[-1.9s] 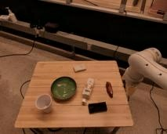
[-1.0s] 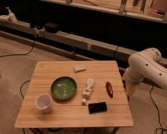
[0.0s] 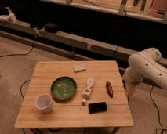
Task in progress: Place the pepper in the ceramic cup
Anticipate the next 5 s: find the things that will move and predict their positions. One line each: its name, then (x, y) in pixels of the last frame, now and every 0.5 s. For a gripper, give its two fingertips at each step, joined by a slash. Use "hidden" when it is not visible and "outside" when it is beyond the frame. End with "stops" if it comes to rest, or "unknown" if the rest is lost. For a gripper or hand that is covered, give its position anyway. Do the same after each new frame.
robot's right gripper: (128, 94)/(124, 79) (129, 94)/(124, 79) (128, 94)/(120, 79) (129, 98)/(115, 86) (132, 98)/(116, 87) (137, 84)/(121, 78) (137, 81)/(122, 76) (130, 79)/(116, 75) (125, 81)/(112, 77) (119, 81)/(107, 79) (117, 82)/(104, 82)

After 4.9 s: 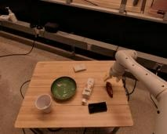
dark red pepper: (109, 89) (109, 89) (109, 89) (109, 89) (110, 90) (109, 85) (108, 81) (107, 77) (99, 73) (89, 69) (82, 66)
robot's right gripper: (117, 82)/(105, 82) (116, 83)/(104, 83) (116, 85)/(104, 85) (115, 86)/(103, 86) (111, 86)/(107, 86) (111, 82)/(108, 82) (110, 73)/(106, 72) (110, 73)/(106, 72) (103, 70)/(99, 68) (91, 65)/(88, 63) (89, 65)/(86, 63)

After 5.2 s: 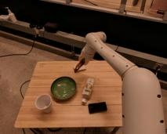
dark red pepper: (79, 65) (67, 62) (62, 65) (58, 67) (55, 70) (52, 75) (48, 80) (43, 87) (41, 91) (42, 93) (43, 93)
robot's right gripper: (84, 64)/(81, 62) (72, 62)/(68, 60) (67, 64)/(64, 62) (63, 64)/(58, 63) (62, 64)/(58, 63) (57, 69)/(53, 68) (54, 76)/(49, 75) (49, 81)/(44, 80) (46, 85)/(41, 85) (48, 87)/(43, 87) (49, 87)/(44, 86)

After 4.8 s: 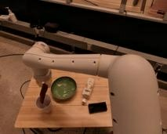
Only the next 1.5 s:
robot's right gripper: (49, 87)/(44, 87) (49, 86)/(44, 86) (51, 86)/(41, 86) (55, 86)/(35, 86)

